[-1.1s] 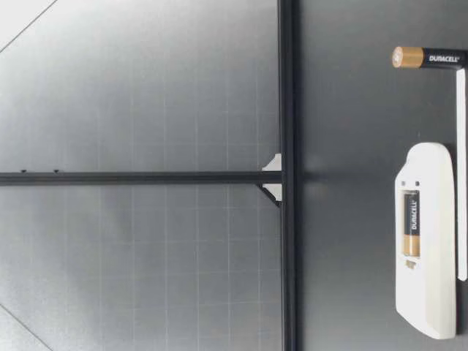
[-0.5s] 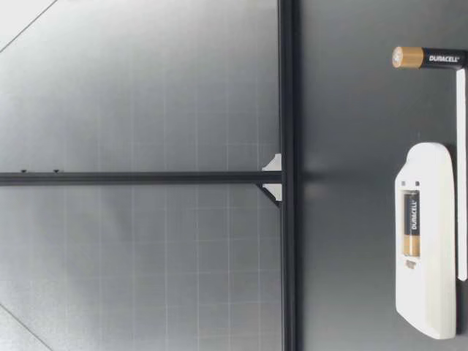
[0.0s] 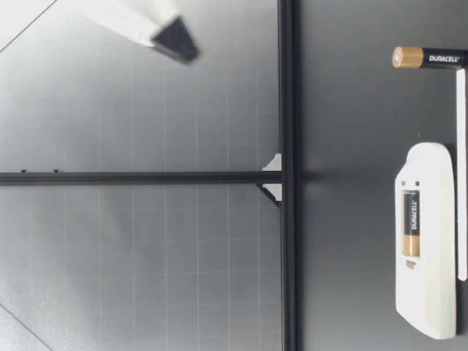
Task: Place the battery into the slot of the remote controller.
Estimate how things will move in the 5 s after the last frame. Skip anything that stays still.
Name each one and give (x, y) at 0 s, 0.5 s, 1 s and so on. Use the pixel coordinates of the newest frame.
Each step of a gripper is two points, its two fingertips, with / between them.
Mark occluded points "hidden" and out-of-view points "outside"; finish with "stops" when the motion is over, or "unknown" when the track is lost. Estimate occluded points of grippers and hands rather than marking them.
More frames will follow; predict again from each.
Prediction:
black and copper Duracell battery: (430, 58) (430, 58) (430, 58) (430, 58) (429, 59) (428, 61) (379, 108) (339, 174) (367, 196) (387, 209) (400, 217)
robot's left gripper: outside outside outside outside outside outside outside (267, 339)/(267, 339) (333, 313)/(333, 313) (369, 318)/(369, 318) (372, 311)/(372, 311)
robot's right gripper: (163, 46)/(164, 47) (258, 39)/(249, 56) (347, 40)/(323, 56) (378, 46)/(348, 61) (390, 45)/(364, 58) (382, 50)/(371, 56) (336, 87)/(328, 91) (285, 153)/(281, 152) (327, 173)/(321, 171) (350, 183)/(343, 181) (358, 183)/(350, 181)

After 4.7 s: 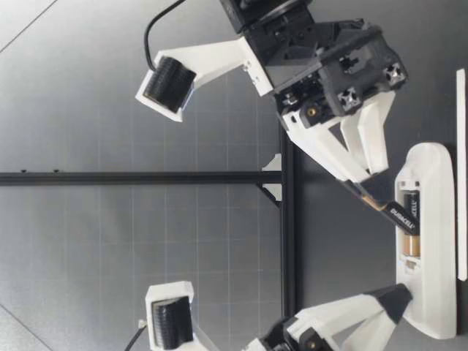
black and copper Duracell battery: (391, 212) (406, 220) (411, 222) (414, 219) (414, 217) (414, 216) (414, 216) (415, 220) (418, 224) stops
robot's left gripper: (373, 312)/(373, 312) (372, 311)/(372, 311) (373, 312)/(373, 312) (372, 314)/(372, 314) (372, 315)/(372, 315) (372, 315)/(372, 315) (372, 315)/(372, 315) (372, 315)/(372, 315) (371, 314)/(371, 314) (329, 265)/(329, 265) (365, 226)/(365, 226)
robot's right gripper: (352, 184)/(345, 182) (370, 186)/(361, 184) (384, 191)/(375, 188) (391, 199)/(367, 191) (309, 194)/(325, 172) (340, 157)/(343, 153) (360, 165)/(363, 163) (368, 179)/(371, 176) (376, 179)/(378, 176) (315, 128)/(316, 127) (321, 100)/(321, 99)

